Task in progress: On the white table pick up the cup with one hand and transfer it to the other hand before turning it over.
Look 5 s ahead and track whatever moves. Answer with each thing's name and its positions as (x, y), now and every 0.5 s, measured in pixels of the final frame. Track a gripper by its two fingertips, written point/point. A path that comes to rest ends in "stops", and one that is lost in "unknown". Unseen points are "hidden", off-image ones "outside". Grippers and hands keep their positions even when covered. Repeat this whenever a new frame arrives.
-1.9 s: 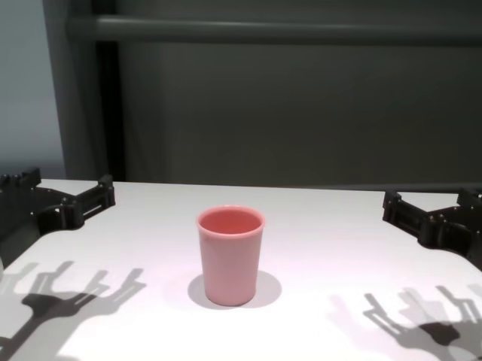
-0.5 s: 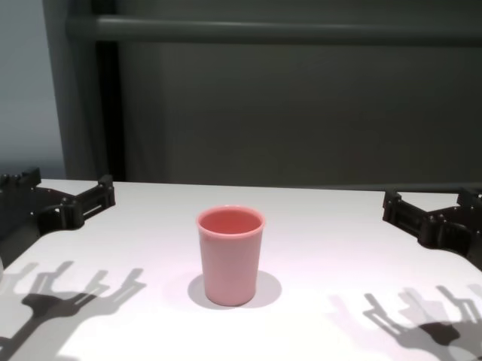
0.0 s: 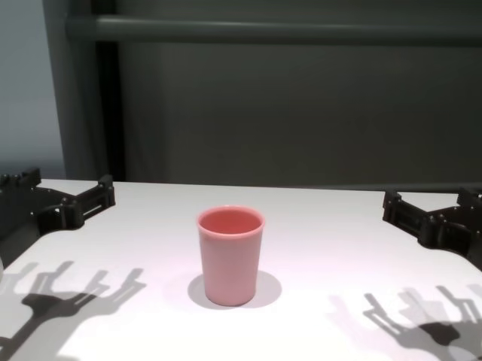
robot's left gripper: (40, 174)/(106, 181) (40, 174)/(106, 181) (40, 174)/(106, 181) (40, 174)/(106, 181) (40, 174)/(106, 181) (40, 174)/(106, 181) (45, 166)/(111, 176) (52, 131)/(115, 153) (58, 82)/(114, 120) (92, 53)/(134, 107) (142, 65)/(164, 130)

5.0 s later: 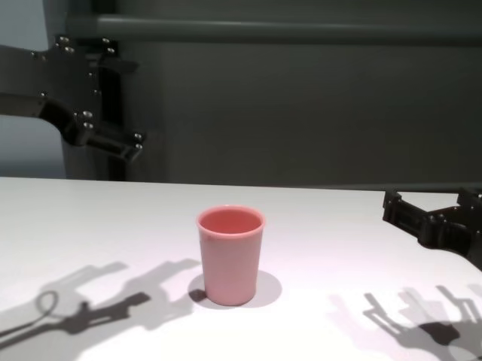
robot's left gripper: (142, 65)/(164, 130) (180, 94)/(183, 164) (200, 118)/(188, 189) (207, 144)/(182, 212) (212, 173)/(179, 236) (226, 192)/(188, 251) (237, 206)/(194, 262) (243, 220)/(196, 274) (244, 232)/(194, 283) (245, 236)/(193, 286) (244, 237)/(192, 286)

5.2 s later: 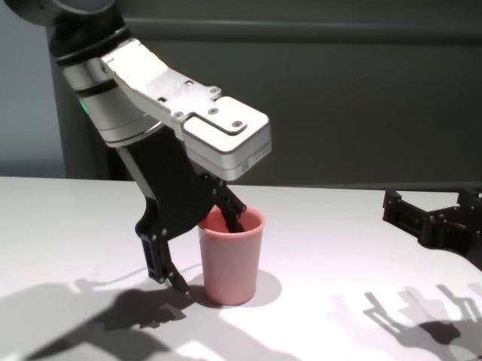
pink cup: (230, 254) (230, 254) (230, 254) (230, 254) (230, 254) (227, 242) (232, 236) (245, 217) (252, 183) (257, 137) (271, 83)
robot's left gripper: (244, 238)/(192, 286) (243, 237)/(191, 286) (242, 238)/(192, 285) (237, 244)/(199, 280) (228, 251)/(208, 270) (220, 255)/(213, 261) (222, 253)/(218, 257) (239, 236)/(236, 240) (250, 205)/(248, 209) (263, 154)/(264, 158) (282, 94)/(284, 97)

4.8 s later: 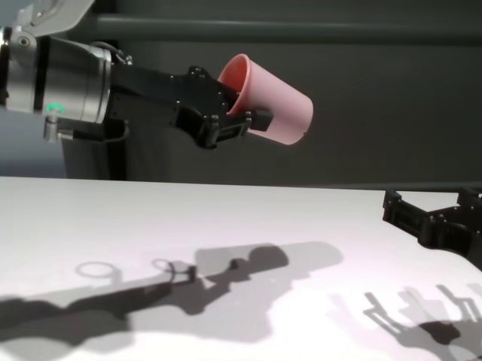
pink cup: (264, 101) (288, 51) (319, 45) (344, 46) (354, 44) (350, 39) (342, 35) (338, 37) (339, 40) stops
robot's left gripper: (276, 111)/(278, 114) (298, 65)/(301, 67) (330, 52)/(332, 54) (354, 52)/(357, 53) (363, 49)/(365, 50) (358, 39)/(360, 40) (350, 35)/(352, 36) (346, 38)/(348, 39) stops

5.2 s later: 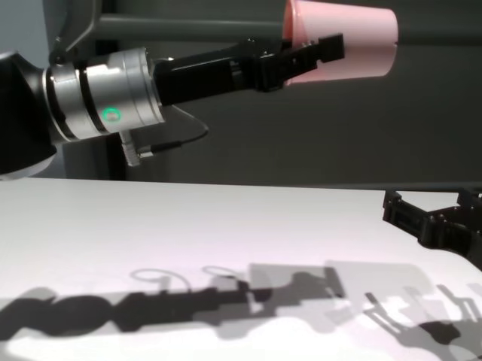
robot's right gripper: (394, 191)/(464, 191) (411, 186)/(479, 194) (449, 171)/outside (463, 146)/outside (473, 121)/outside outside outside (479, 69)/(473, 136) (461, 43)/(449, 113) (442, 23)/(424, 96) (421, 12)/(401, 86)

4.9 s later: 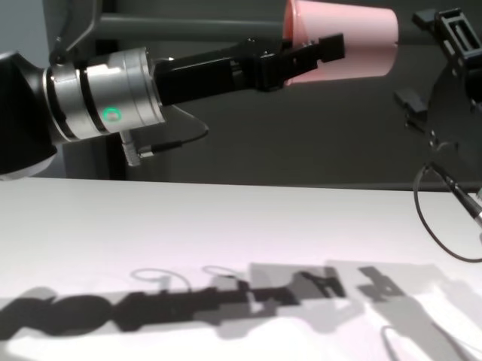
robot's right gripper: (424, 14)/(405, 88) (408, 4)/(385, 80) outside/(371, 76) outside/(359, 69) outside/(353, 66) outside/(353, 68) outside/(354, 68) outside/(355, 62) (372, 2)/(356, 58) stops

